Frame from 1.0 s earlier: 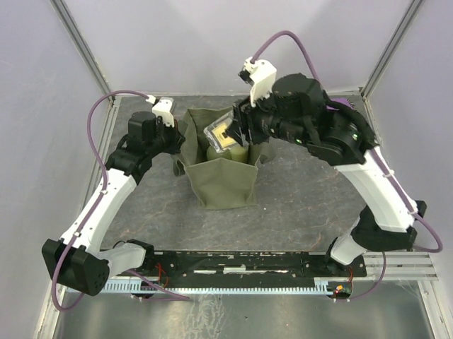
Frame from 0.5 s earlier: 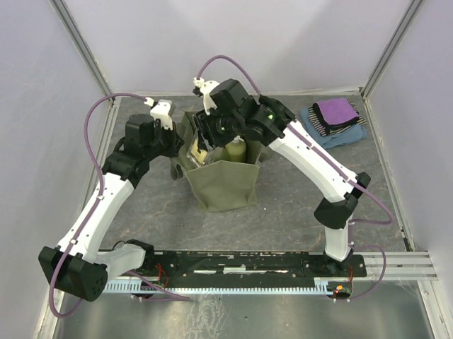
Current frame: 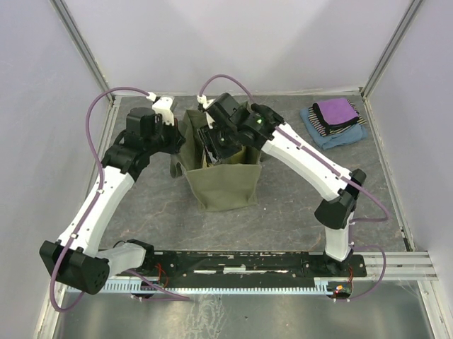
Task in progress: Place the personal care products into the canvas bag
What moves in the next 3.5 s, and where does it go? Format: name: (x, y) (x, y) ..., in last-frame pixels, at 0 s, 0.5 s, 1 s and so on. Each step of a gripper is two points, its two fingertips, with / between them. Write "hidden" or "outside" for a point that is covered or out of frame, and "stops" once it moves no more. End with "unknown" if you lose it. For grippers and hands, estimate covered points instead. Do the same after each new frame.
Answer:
robot's left gripper: (184, 139)/(184, 139) (185, 138)/(185, 138) (185, 138)/(185, 138) (184, 138)/(184, 138) (185, 138)/(185, 138) (179, 134)/(190, 135) (155, 114)/(181, 116) (124, 115)/(151, 111)
robot's right gripper: (208, 161)/(220, 155) (204, 172)/(216, 165) (206, 183)/(217, 176) (204, 185)/(219, 176) (201, 170)/(223, 156) (238, 133)/(267, 121) (300, 127)/(330, 123) (324, 133)/(350, 137)

